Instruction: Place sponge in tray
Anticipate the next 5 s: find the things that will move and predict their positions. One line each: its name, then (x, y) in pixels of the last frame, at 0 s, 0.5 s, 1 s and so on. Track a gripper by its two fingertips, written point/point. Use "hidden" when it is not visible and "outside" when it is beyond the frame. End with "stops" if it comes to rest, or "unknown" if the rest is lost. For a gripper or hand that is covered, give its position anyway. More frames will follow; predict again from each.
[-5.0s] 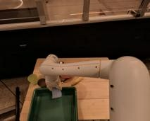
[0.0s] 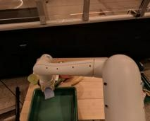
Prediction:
robot's right gripper: (52, 92)/(43, 94) (52, 92)/(43, 94) (50, 92)/(44, 94) (51, 92)/(43, 94) (50, 93)/(42, 95) stops

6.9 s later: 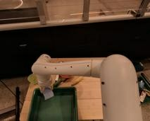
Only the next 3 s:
blue-grey sponge: (48, 93) (48, 93) (48, 93) (49, 94) (48, 97) (45, 99) (43, 100)
robot's right gripper: (50, 93)/(42, 95) (50, 93)/(42, 95) (53, 91)/(38, 96) (54, 90)/(37, 97) stops

